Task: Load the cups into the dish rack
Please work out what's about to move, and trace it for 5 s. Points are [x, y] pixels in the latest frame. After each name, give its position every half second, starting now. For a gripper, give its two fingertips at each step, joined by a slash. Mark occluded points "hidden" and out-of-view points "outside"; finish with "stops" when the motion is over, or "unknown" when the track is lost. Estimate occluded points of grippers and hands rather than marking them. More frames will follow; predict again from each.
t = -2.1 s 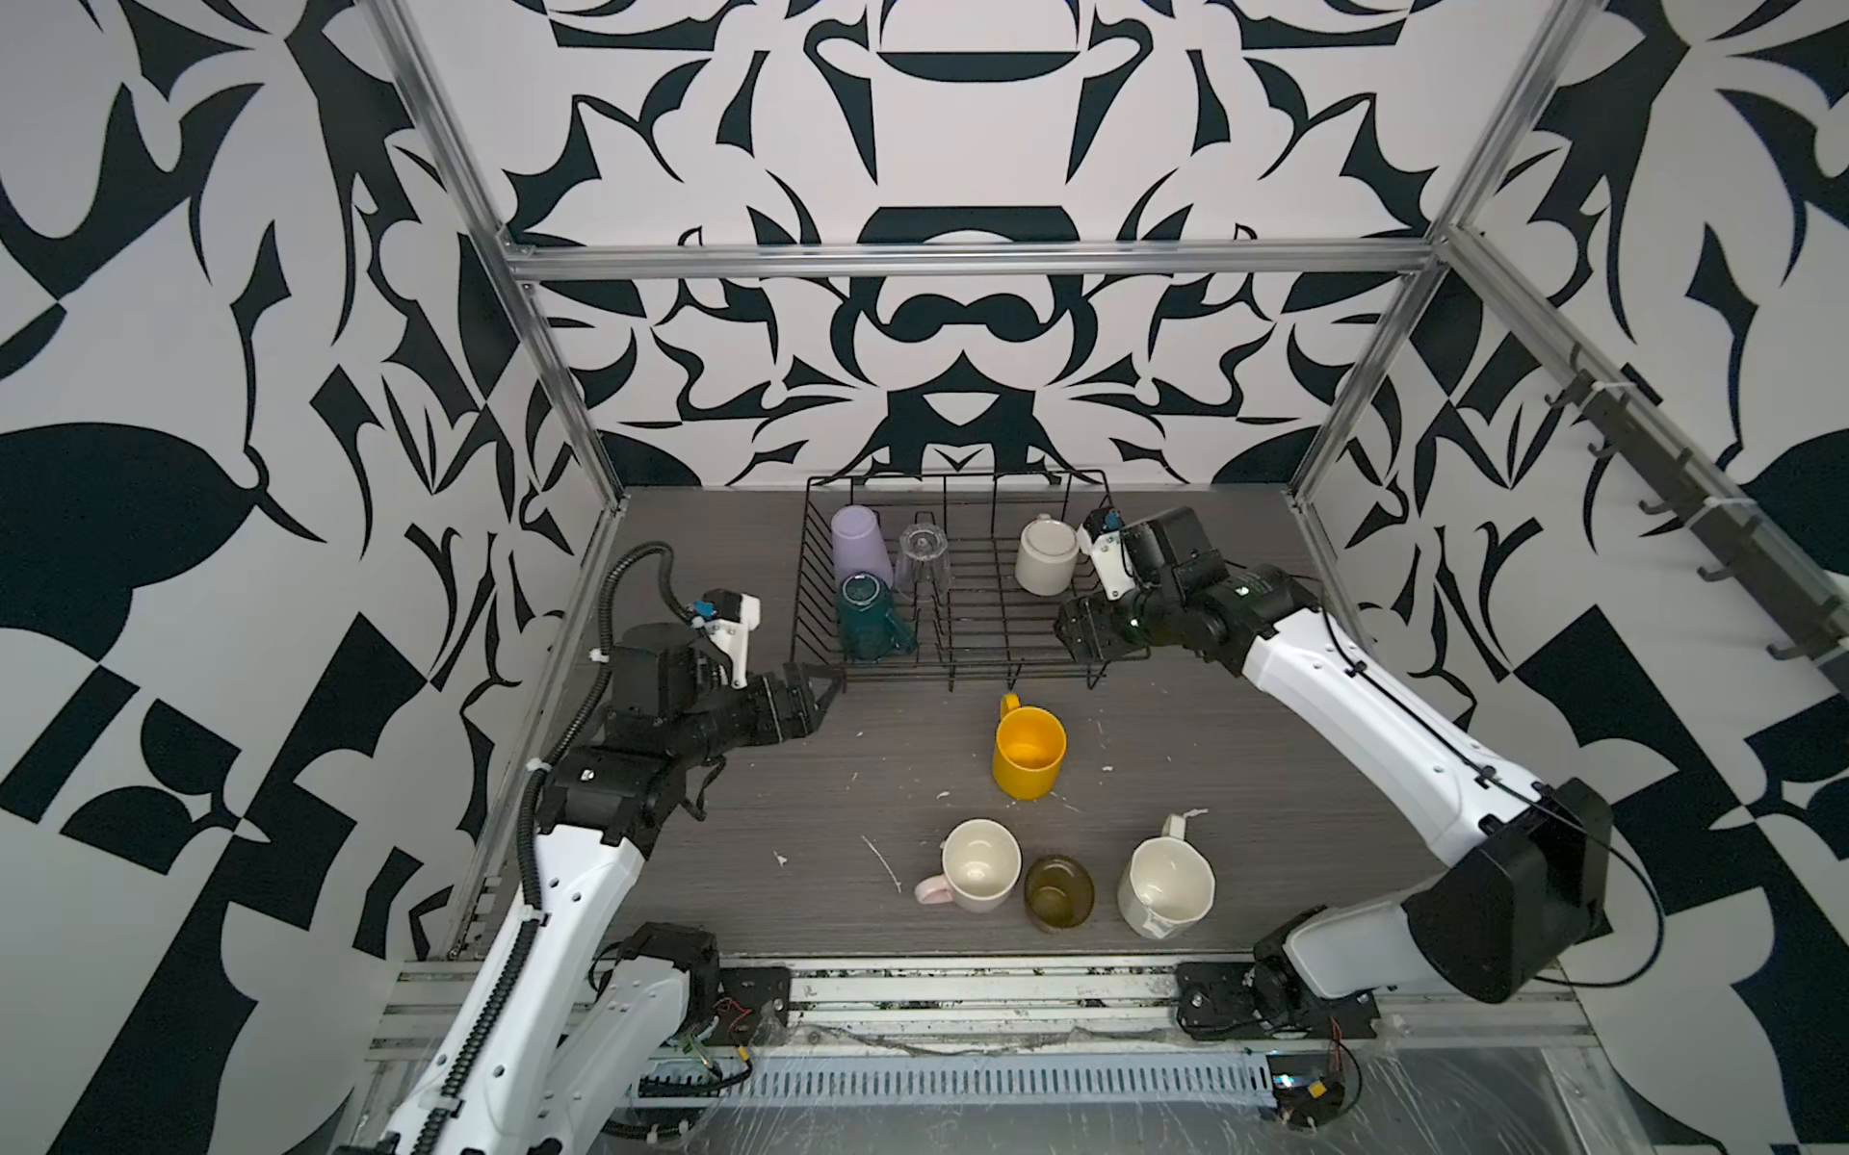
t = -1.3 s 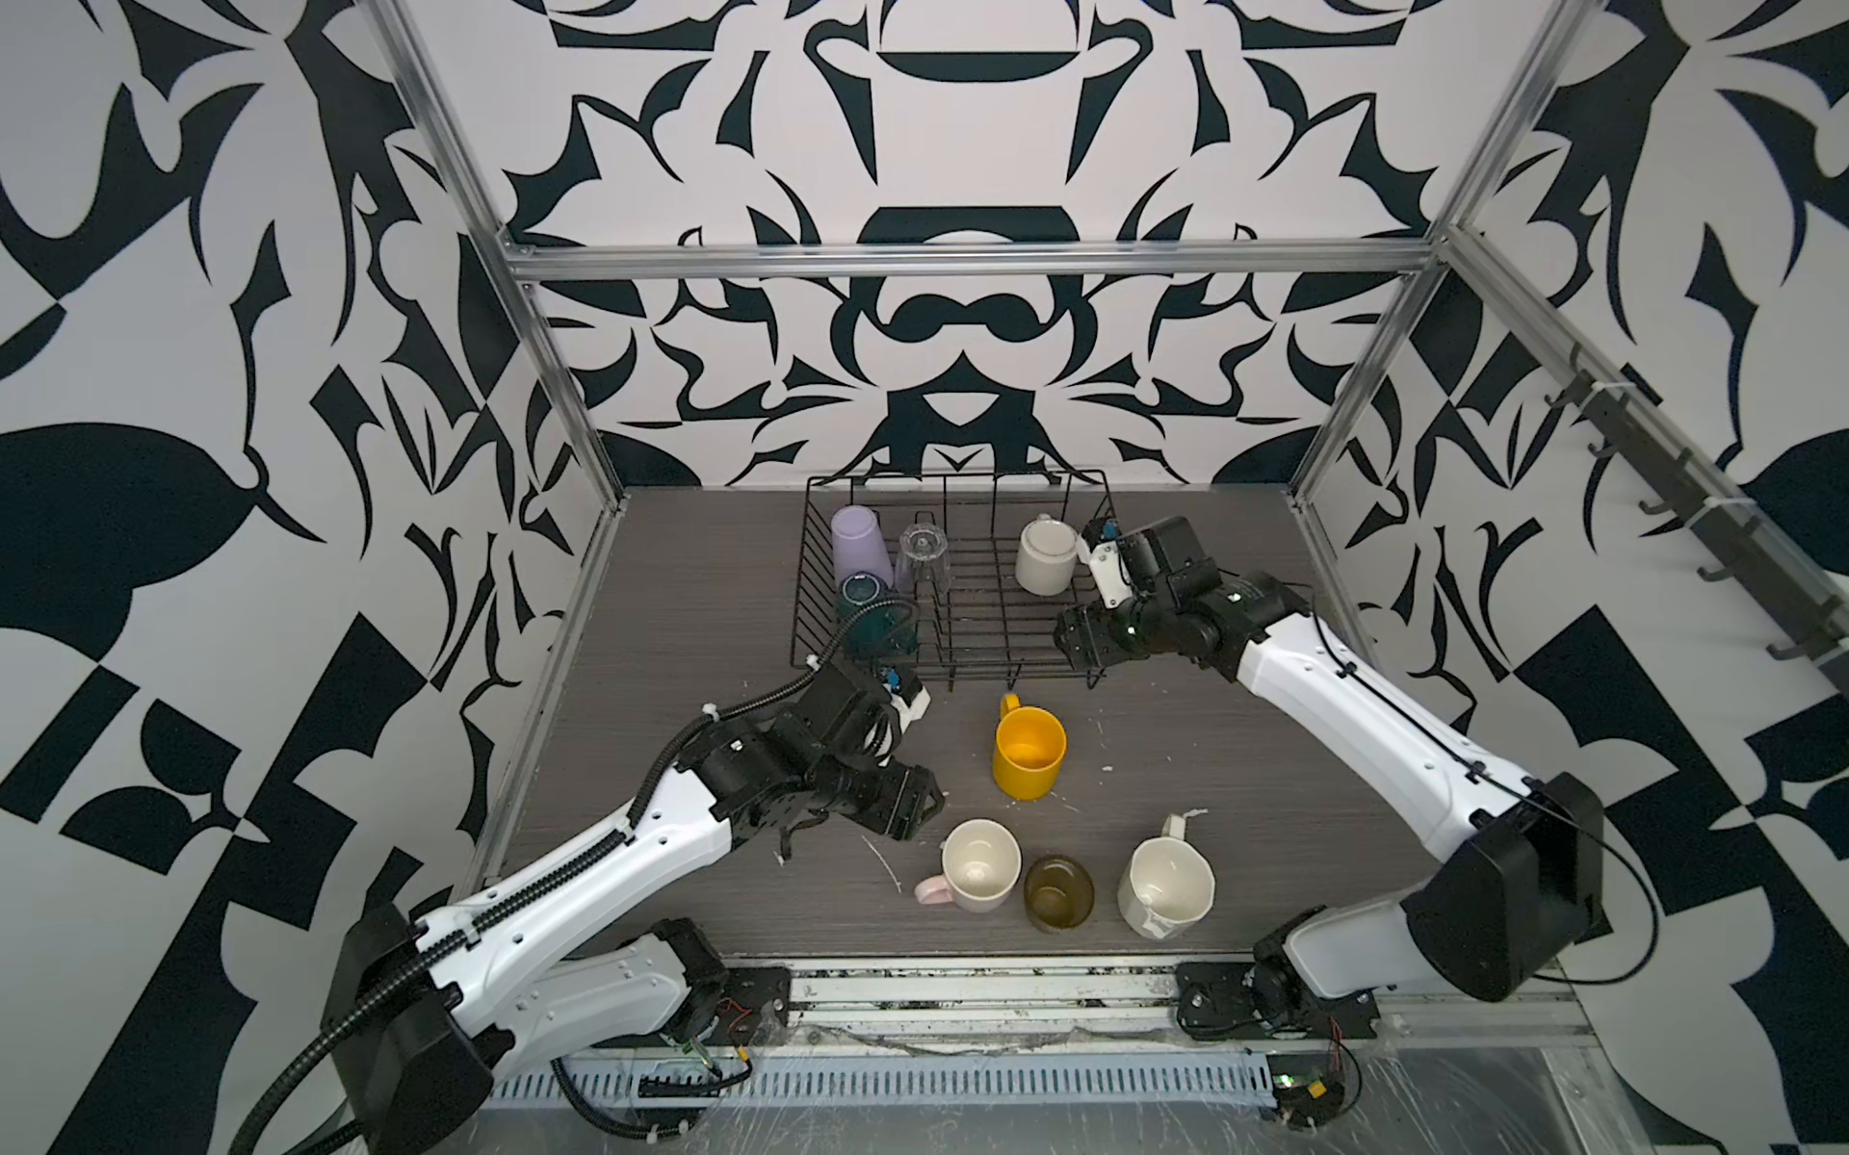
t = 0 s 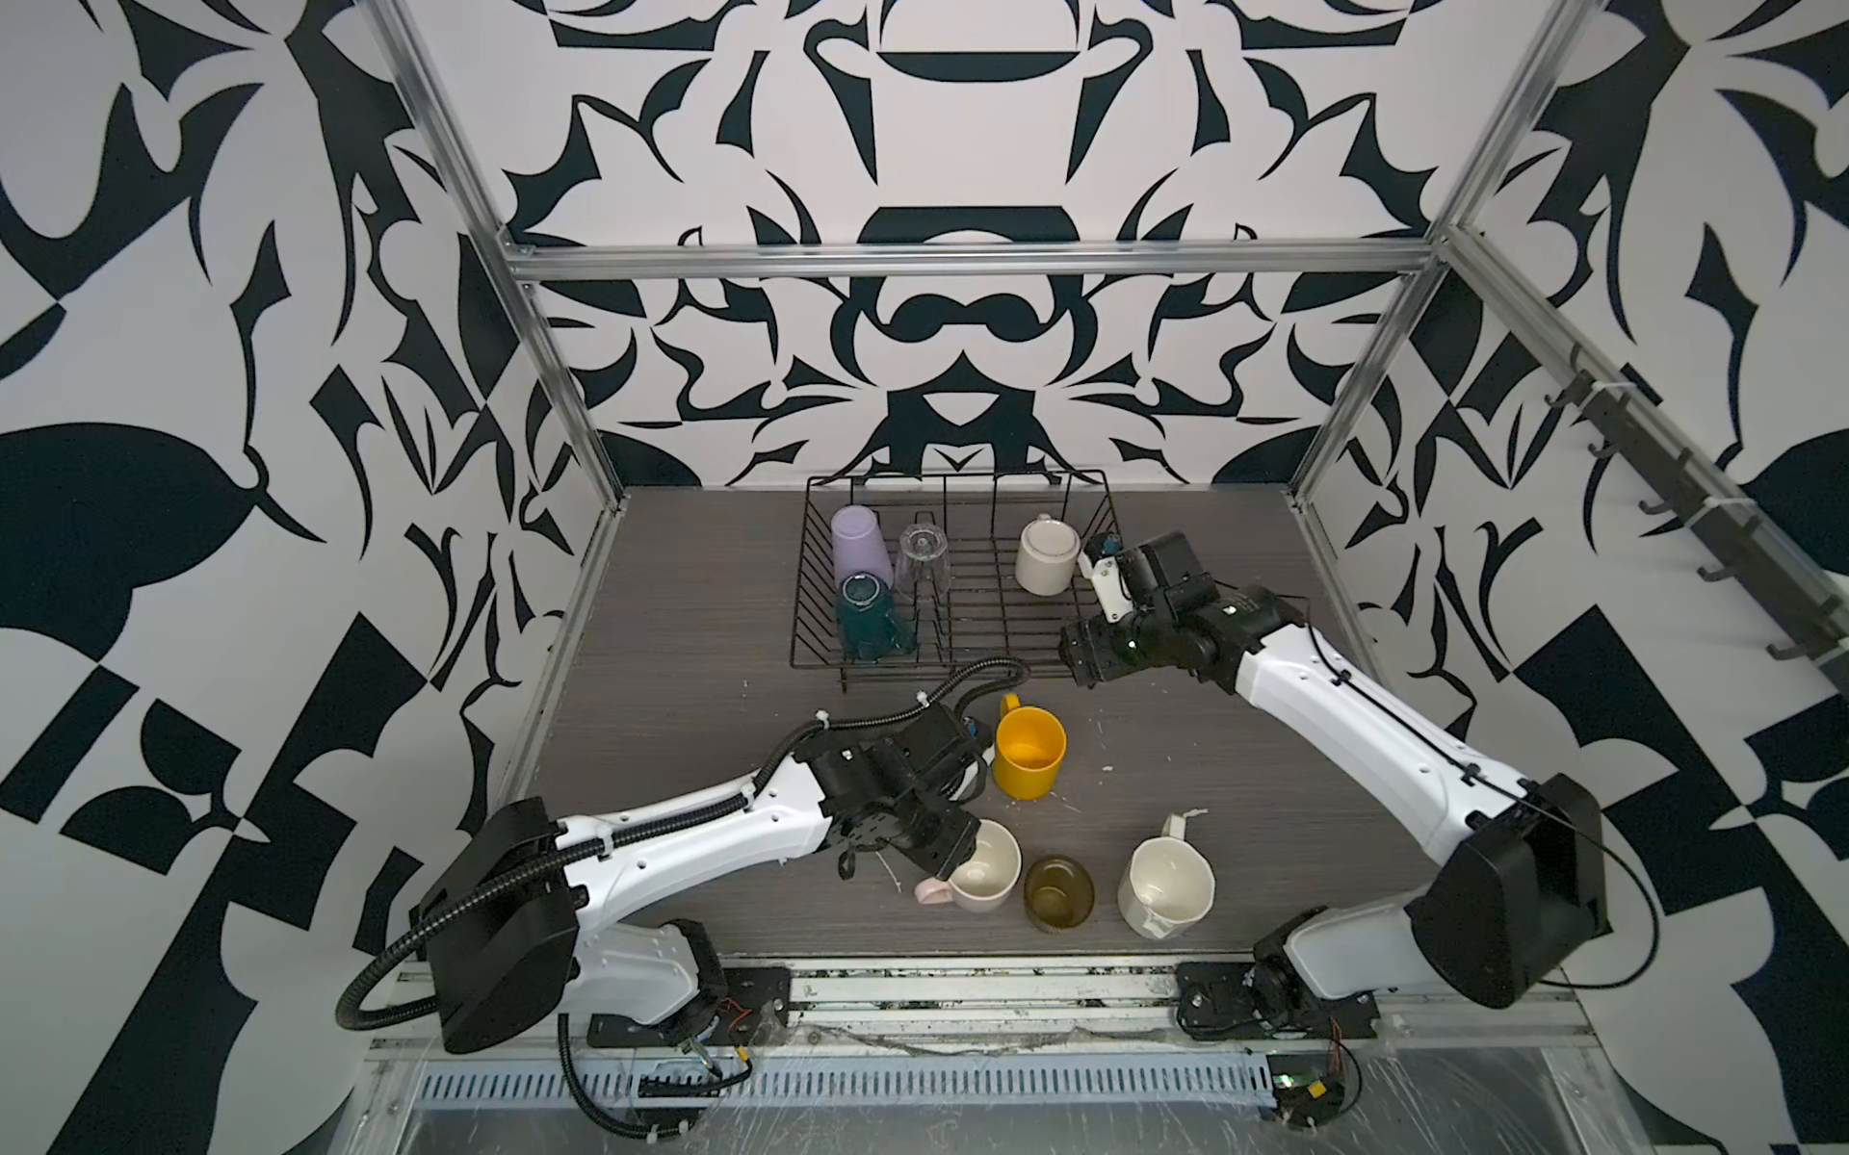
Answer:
pink mug: [974, 863] [970, 862] [965, 860] [928, 805] [893, 696] [916, 661] stops
left gripper: [965, 858]/[945, 872] [958, 860]/[943, 872] [951, 863]/[942, 872] [908, 812]/[899, 816] [867, 690]/[858, 681] [878, 661]/[870, 650] stops
right gripper: [1063, 658]/[1060, 635] [1063, 658]/[1060, 635] [1063, 658]/[1060, 635] [1045, 647]/[1041, 625] [1008, 618]/[1008, 598] [962, 609]/[965, 580] [935, 627]/[944, 606] [922, 648]/[932, 624] [914, 664]/[926, 634] stops

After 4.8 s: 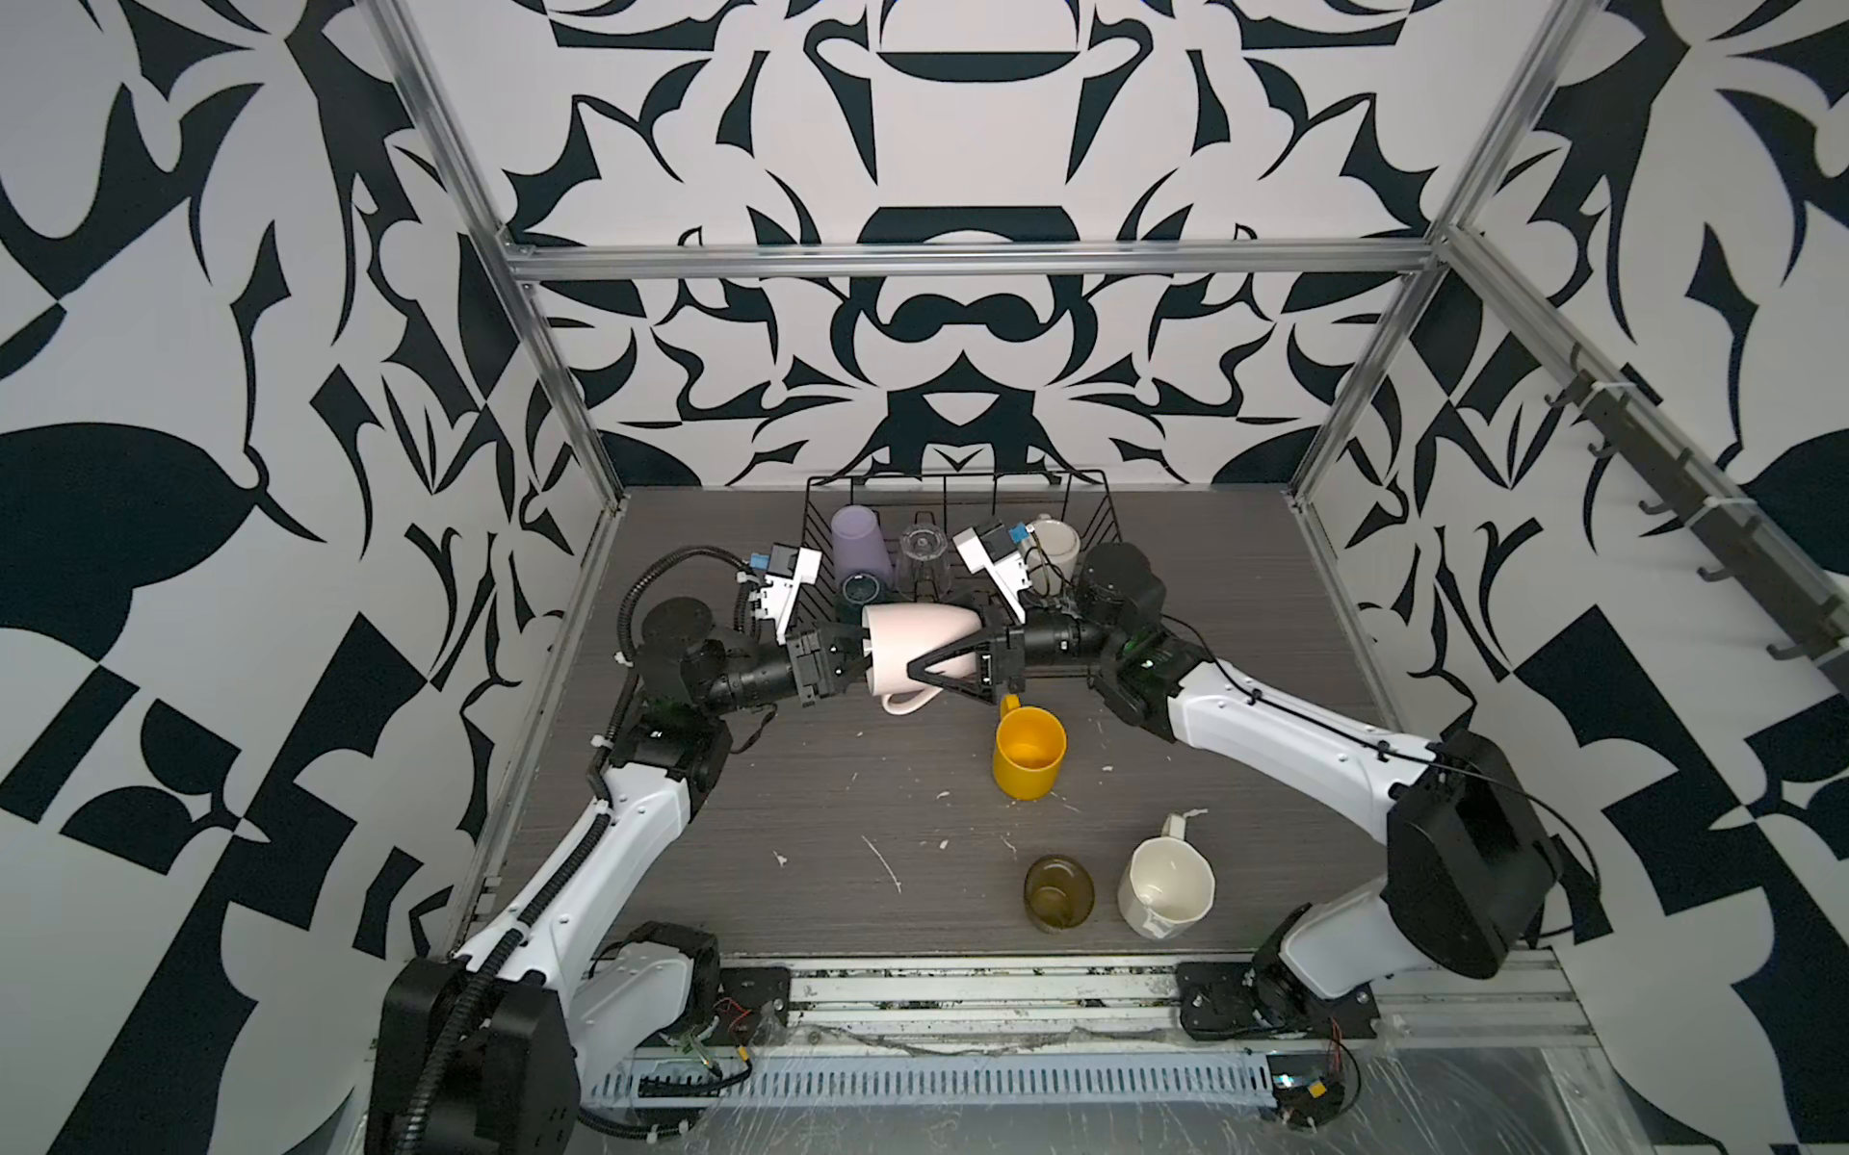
pink mug: [922, 650] [919, 650] [916, 647] [916, 647] [927, 628] [961, 595] [990, 564] [988, 560] [968, 583] [959, 601] [953, 603]
left gripper: [873, 653]/[873, 641] [870, 653]/[870, 641] [867, 653]/[870, 639] [867, 653]/[870, 638] [871, 646]/[867, 629] [856, 643]/[840, 623] [807, 641]/[792, 615] [760, 641]/[748, 606] [754, 647]/[740, 612] stops
right gripper: [907, 670]/[922, 635] [905, 667]/[919, 635] [902, 665]/[916, 633] [899, 664]/[916, 632] [906, 639]/[920, 611] [937, 606]/[952, 580] [965, 579]/[980, 554] [965, 575]/[982, 552] [948, 598]/[974, 583] [936, 615]/[968, 601] [930, 618]/[965, 603]

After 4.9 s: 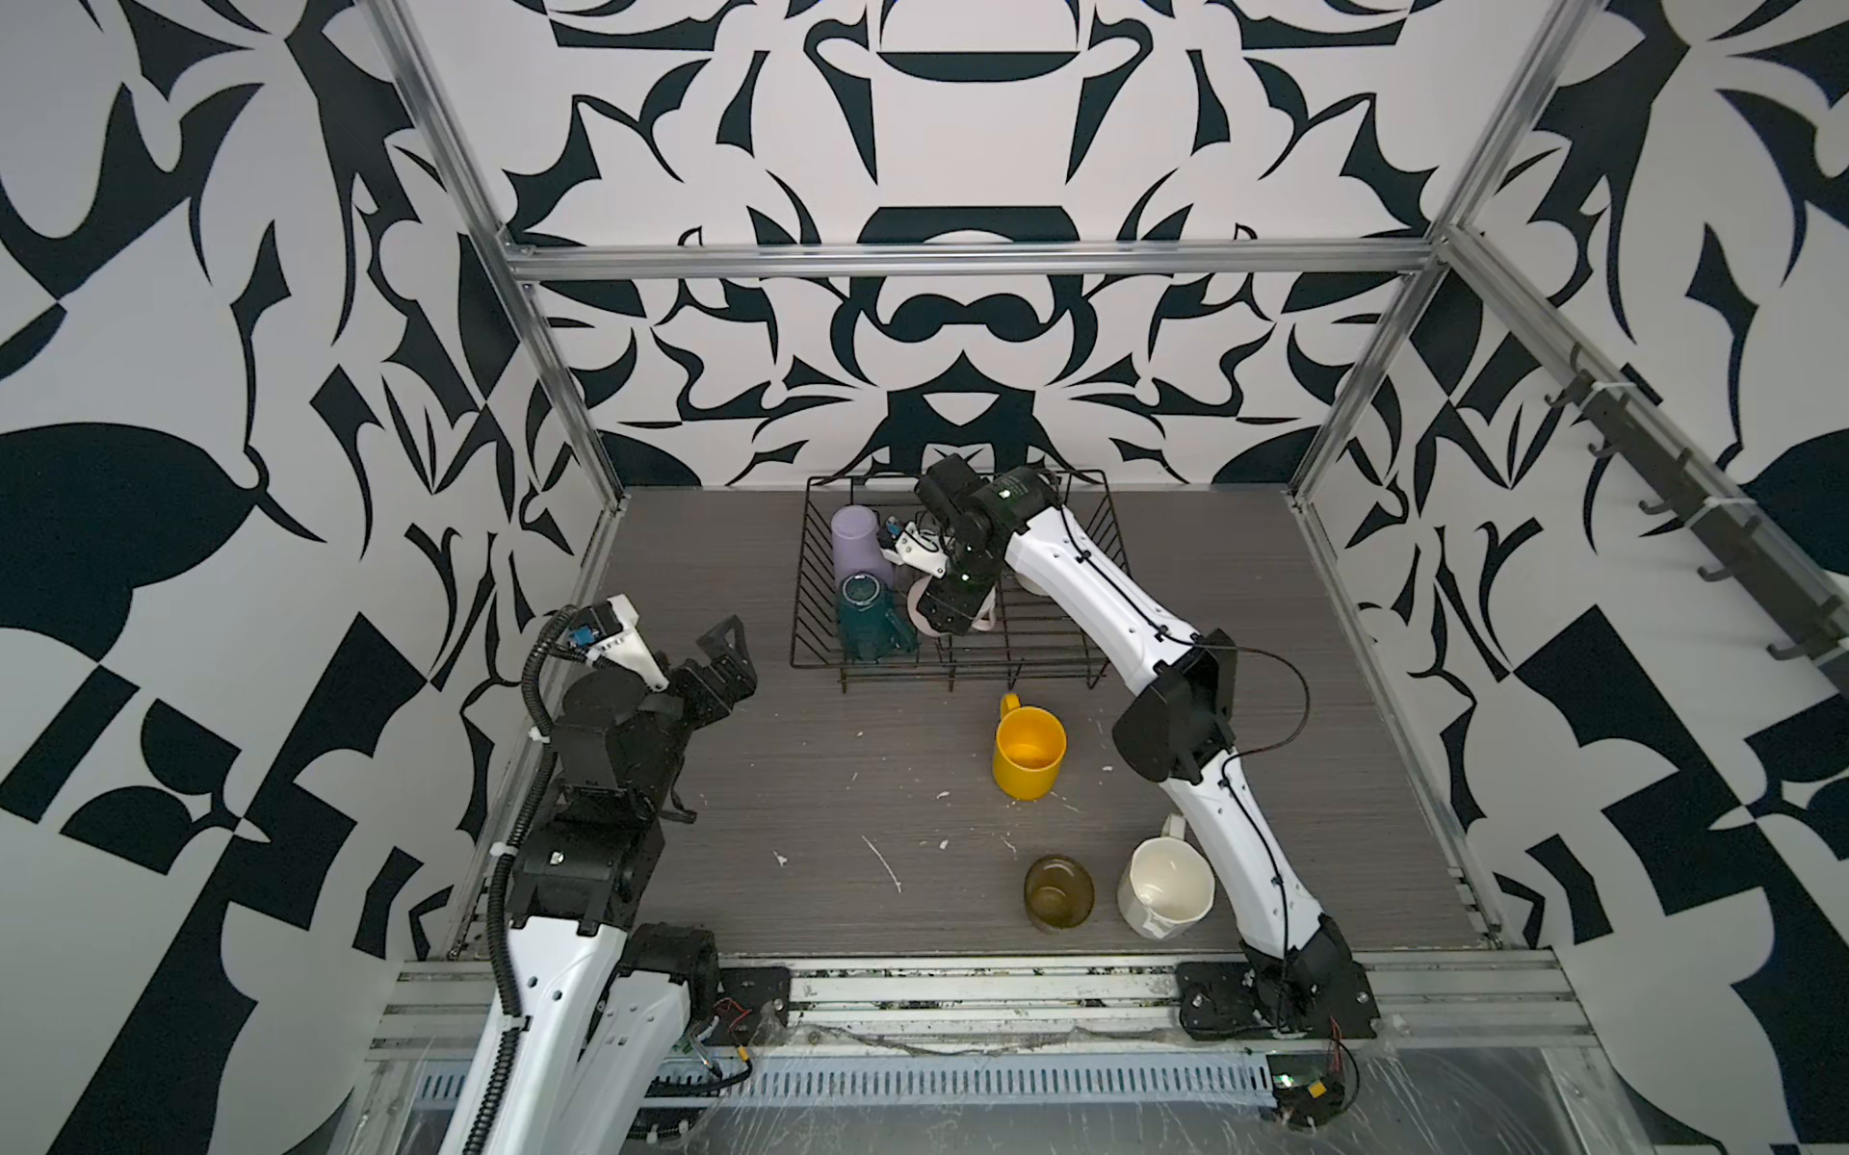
left gripper: [751, 653]/[737, 618] [751, 653]/[737, 618] [751, 653]/[737, 618] [751, 653]/[737, 618] [751, 653]/[737, 618] [751, 653]/[737, 618] [750, 653]/[737, 618] [749, 653]/[737, 618] [748, 655]/[734, 621] [766, 655]/[751, 624] [800, 644]/[786, 618]
right gripper: [930, 618]/[965, 603] [930, 618]/[965, 603] [930, 629]/[968, 615] [928, 629]/[965, 615] [925, 627]/[963, 615] [913, 627]/[955, 613] [905, 621]/[950, 608] [900, 614]/[946, 602] [901, 595]/[942, 586] [1000, 595]/[1000, 572] [1063, 621]/[1063, 598]

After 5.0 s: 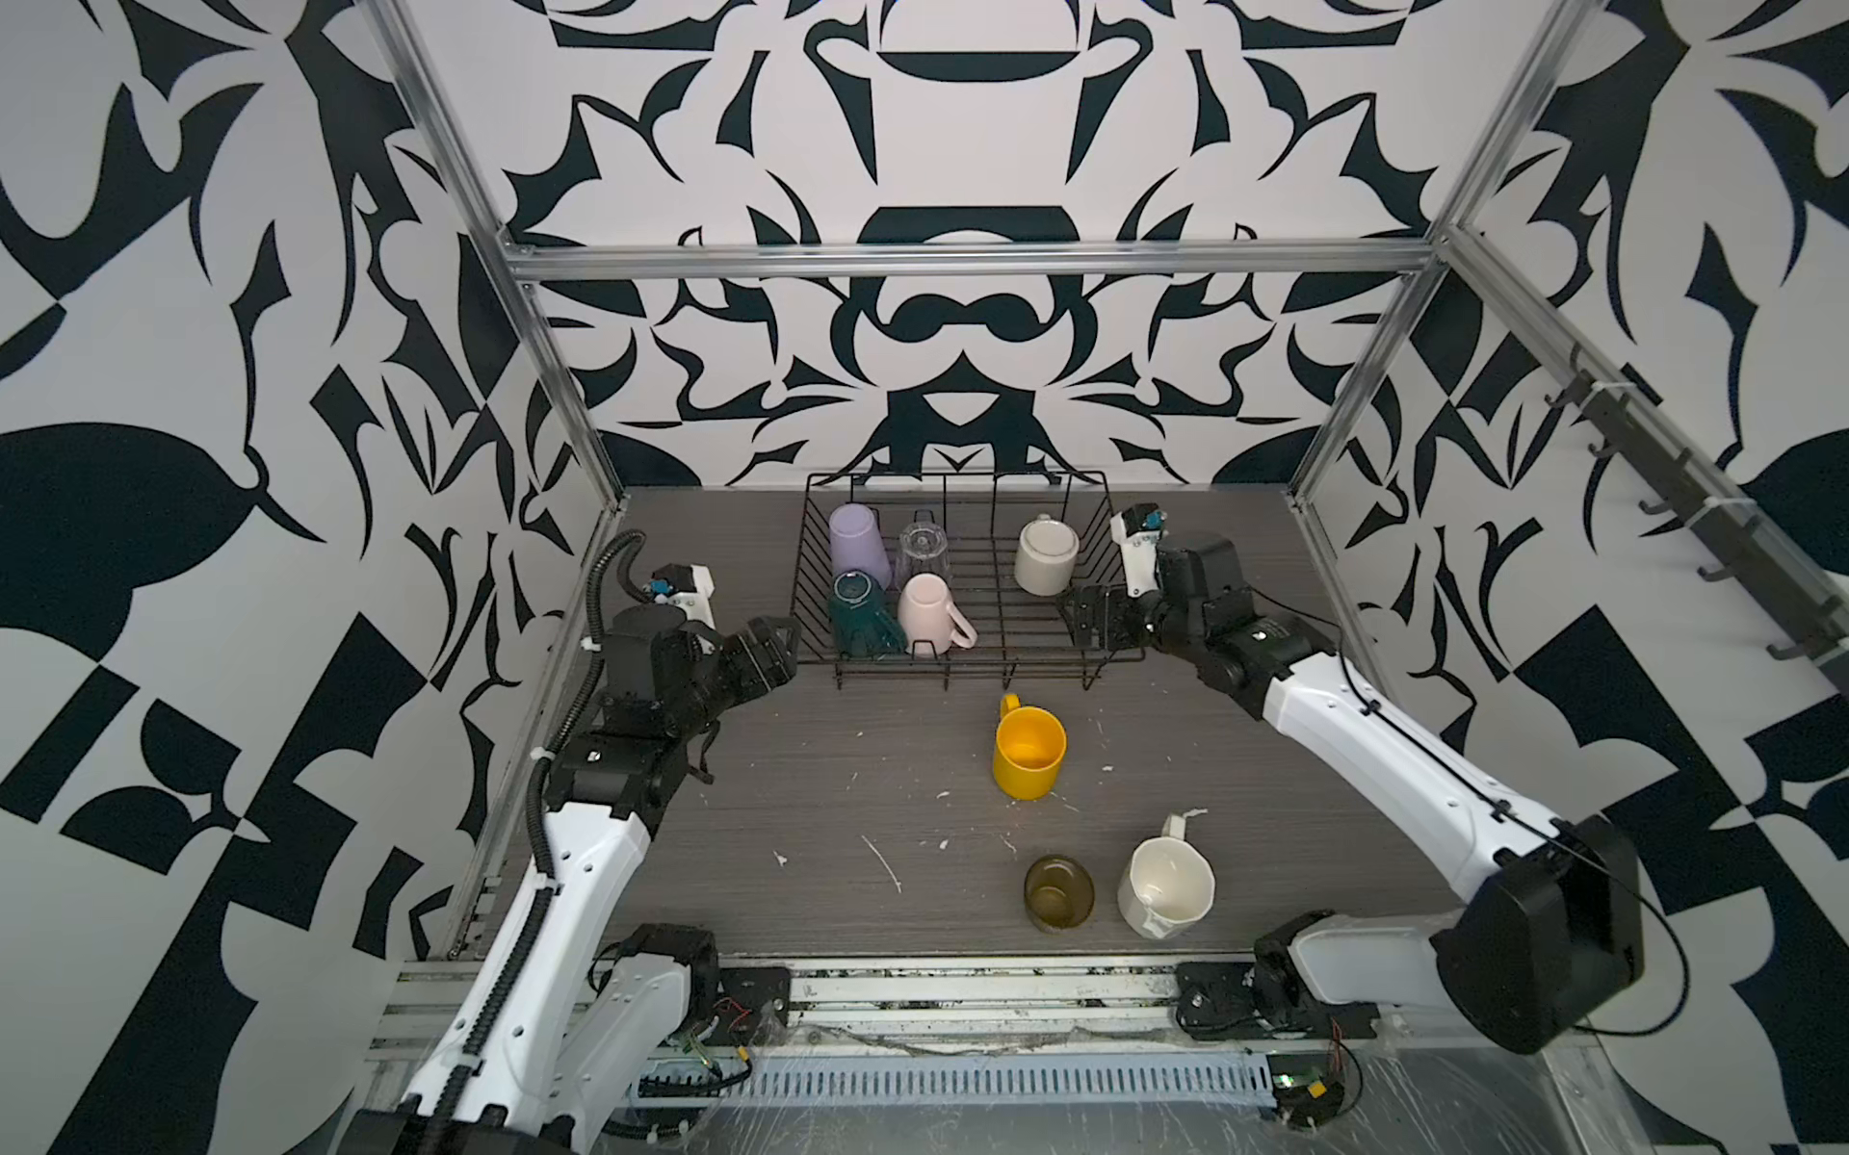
yellow mug: [1029, 748] [1029, 748] [1029, 748] [1029, 748] [1029, 748] [1029, 748] [1029, 748] [1029, 748] [1031, 742] [998, 733] [965, 724]
left gripper: [800, 644]/[786, 618] [805, 646]/[791, 620] [841, 656]/[830, 632] [927, 679]/[918, 661] [993, 706]/[986, 690] [1014, 728]/[1003, 722] [1016, 739]/[1000, 738] [1014, 748]/[1000, 748] [1014, 748]/[1003, 751] [975, 733]/[962, 733] [936, 719]/[922, 715]
right gripper: [1063, 621]/[1063, 598] [1081, 639]/[1081, 616] [1077, 672]/[1074, 648] [1090, 669]/[1087, 644] [1113, 663]/[1110, 637] [1118, 667]/[1115, 641] [1120, 667]/[1117, 641] [1121, 667]/[1118, 641] [1121, 667]/[1118, 641] [1094, 656]/[1100, 628] [1068, 645]/[1083, 614]

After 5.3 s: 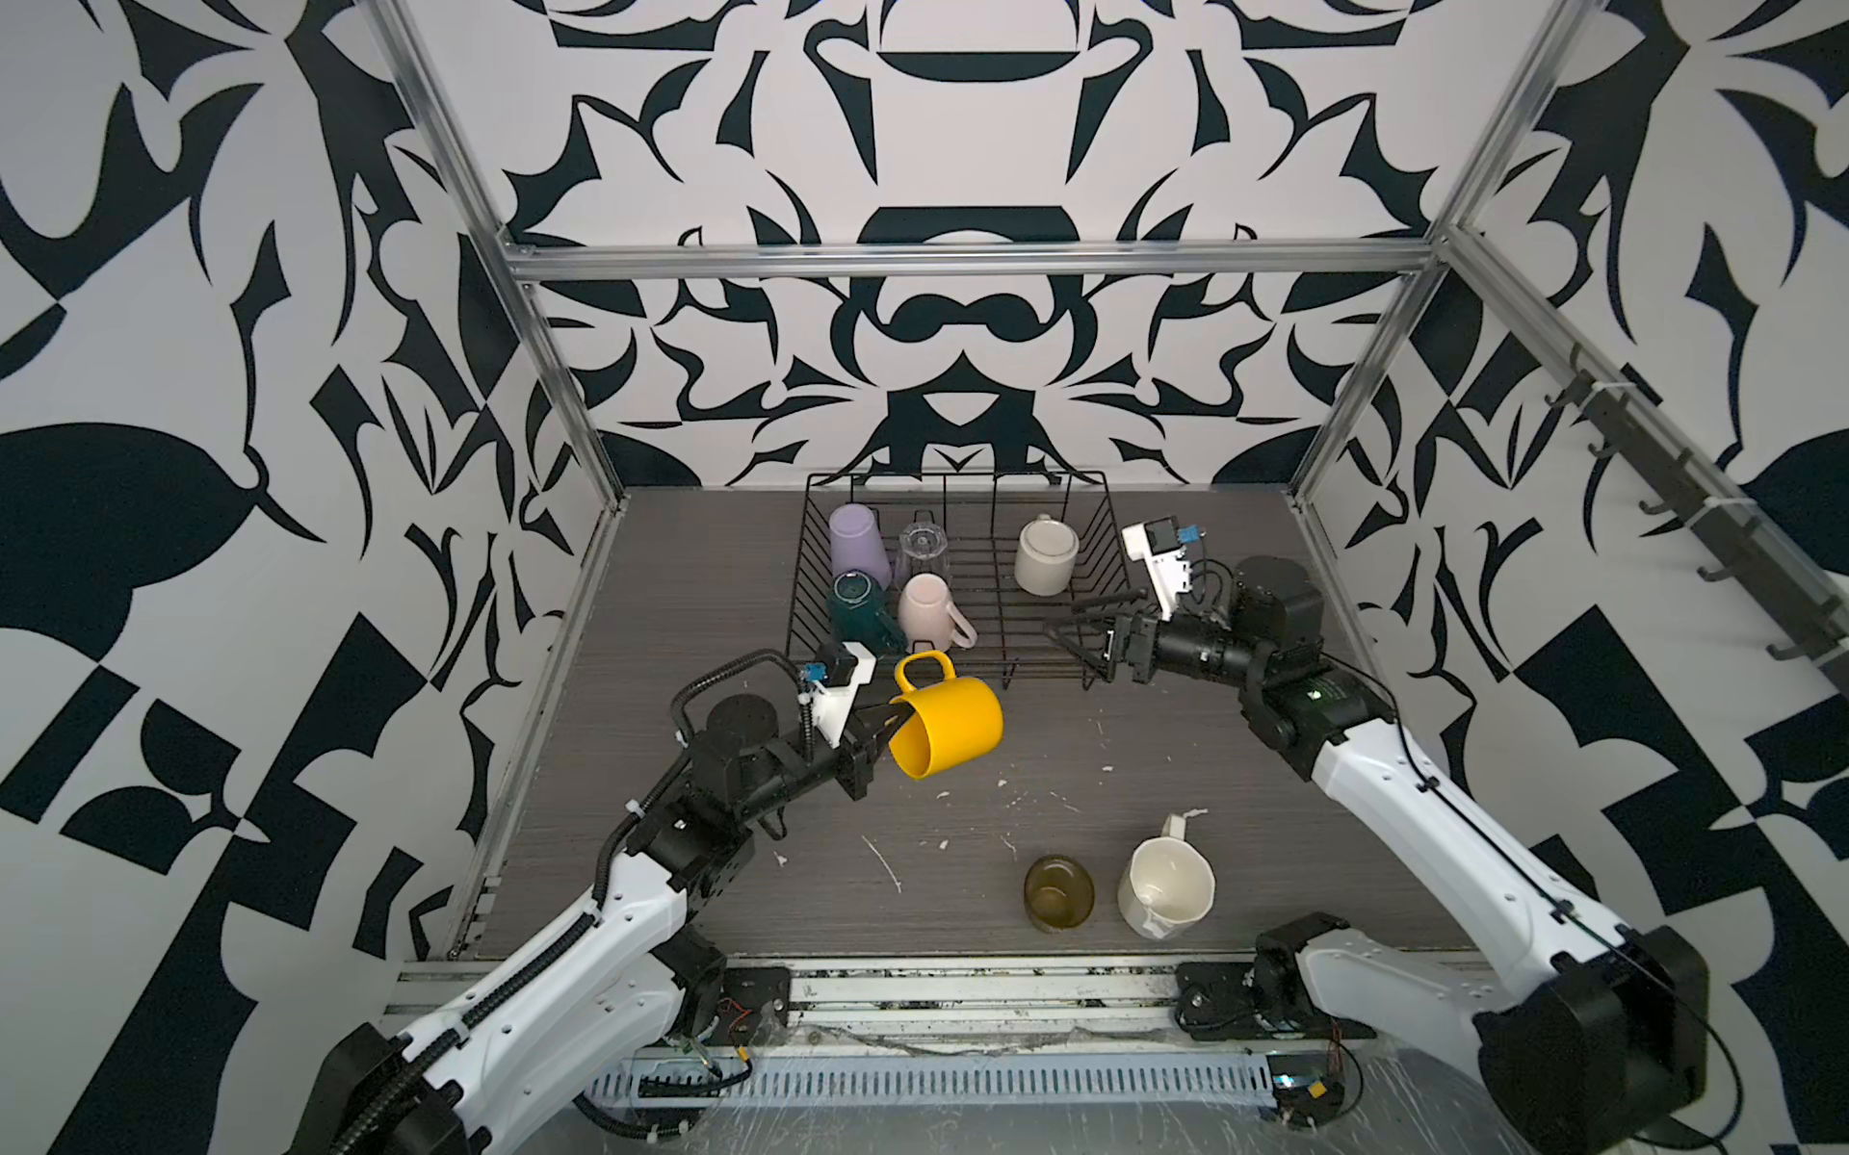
yellow mug: [945, 719] [948, 710] [940, 698] [935, 688] [931, 664] [925, 621] stops
left gripper: [913, 710]/[898, 705] [913, 707]/[901, 696] [904, 698]/[893, 686] [896, 692]/[888, 681] [891, 672]/[883, 660] [887, 635]/[882, 619] [886, 616]/[882, 599] stops
right gripper: [1052, 638]/[1072, 606] [982, 681]/[1008, 650] [952, 686]/[975, 660] [940, 681]/[963, 655] [943, 679]/[969, 656] [960, 688]/[994, 672] [968, 686]/[1007, 668] [956, 670]/[996, 638] [936, 660]/[976, 620] [922, 657]/[962, 612] [916, 647]/[953, 599]

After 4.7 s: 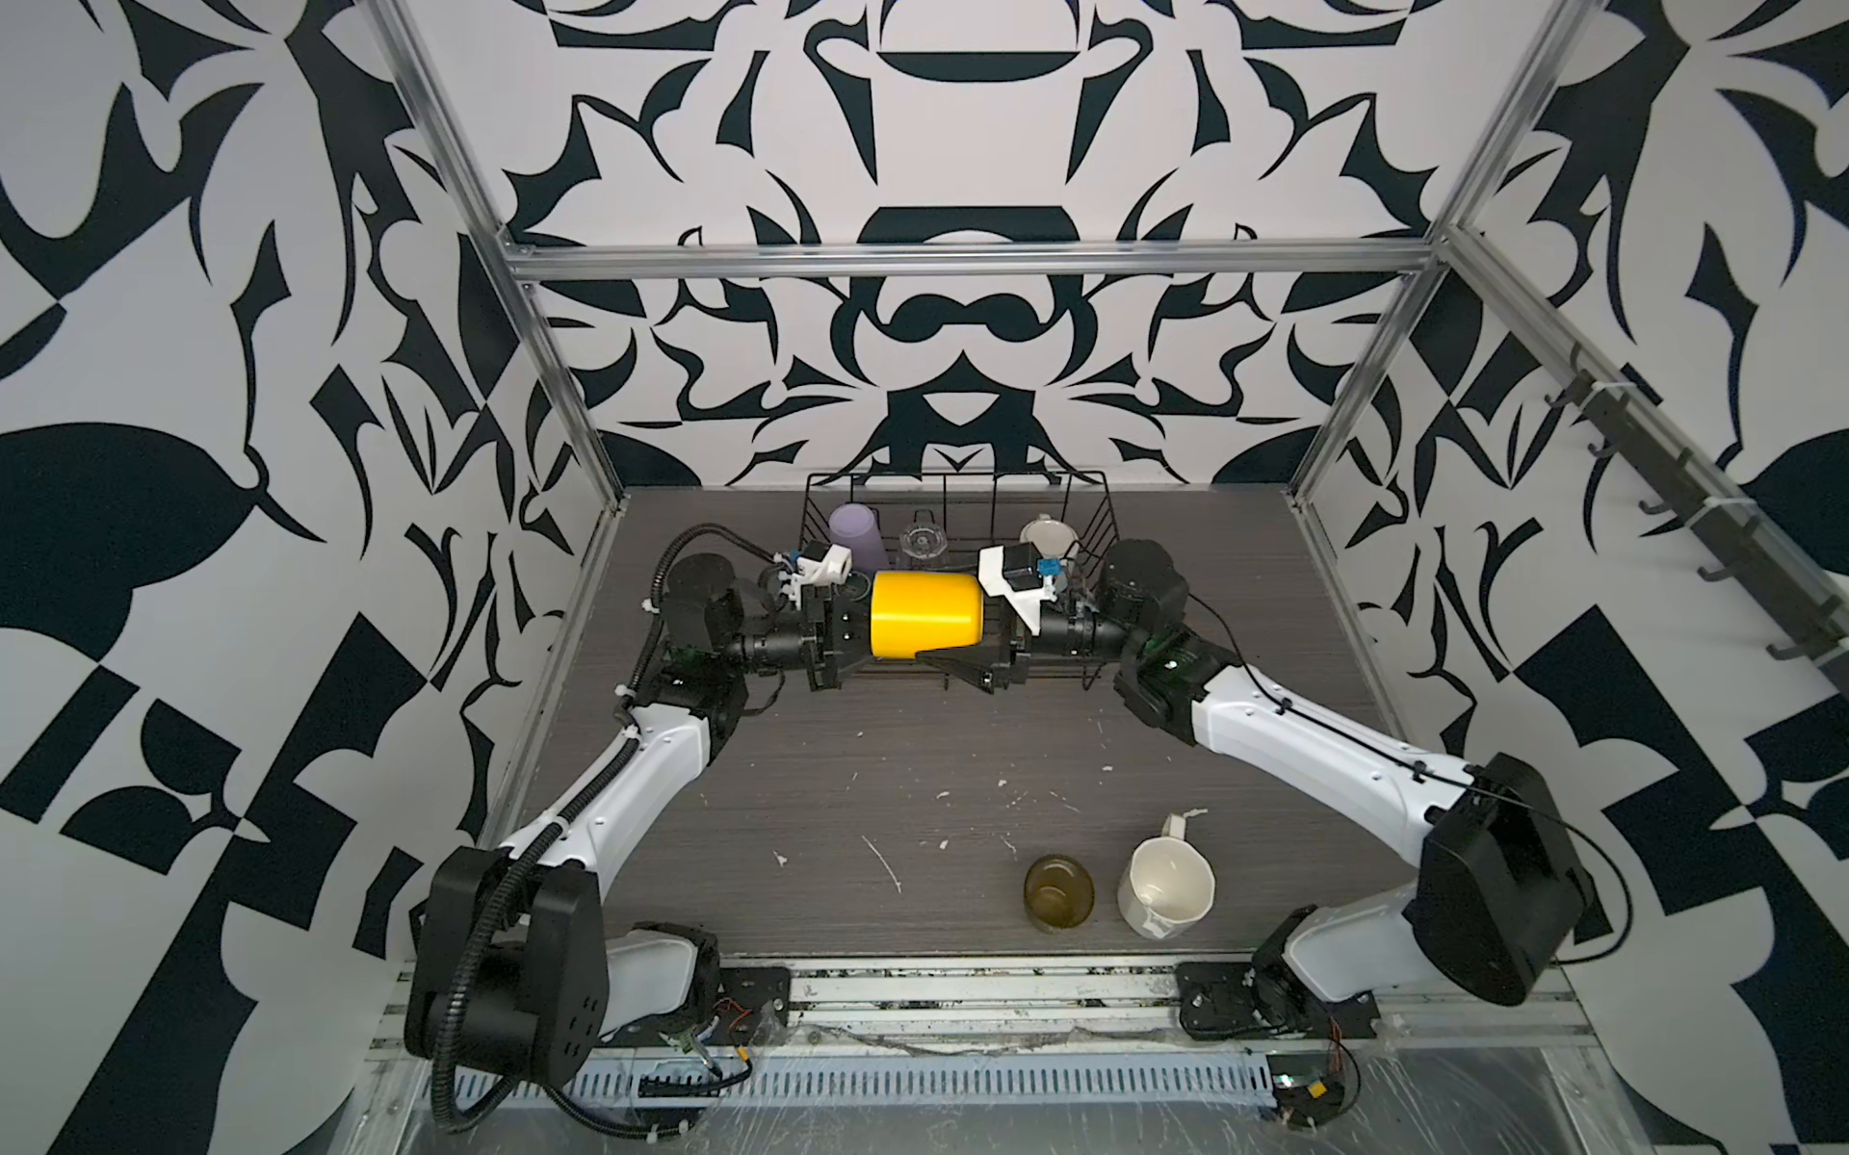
yellow mug: [927, 615] [927, 601] [927, 592] [942, 575] [968, 544] [993, 520] [1002, 538] [1005, 554] [999, 567] stops
left gripper: [887, 624]/[881, 609] [887, 612]/[881, 598] [884, 612]/[878, 586] [896, 615]/[888, 567] [868, 602]/[860, 560] [830, 593]/[822, 562] [794, 614]/[785, 584] [774, 629]/[766, 600] stops
right gripper: [916, 655]/[956, 609] [916, 641]/[951, 592] [913, 632]/[951, 583] [923, 611]/[963, 566] [948, 570]/[982, 537] [972, 538]/[1001, 515] [977, 557]/[1009, 536] [977, 575]/[1012, 554] [971, 587]/[1008, 566] stops

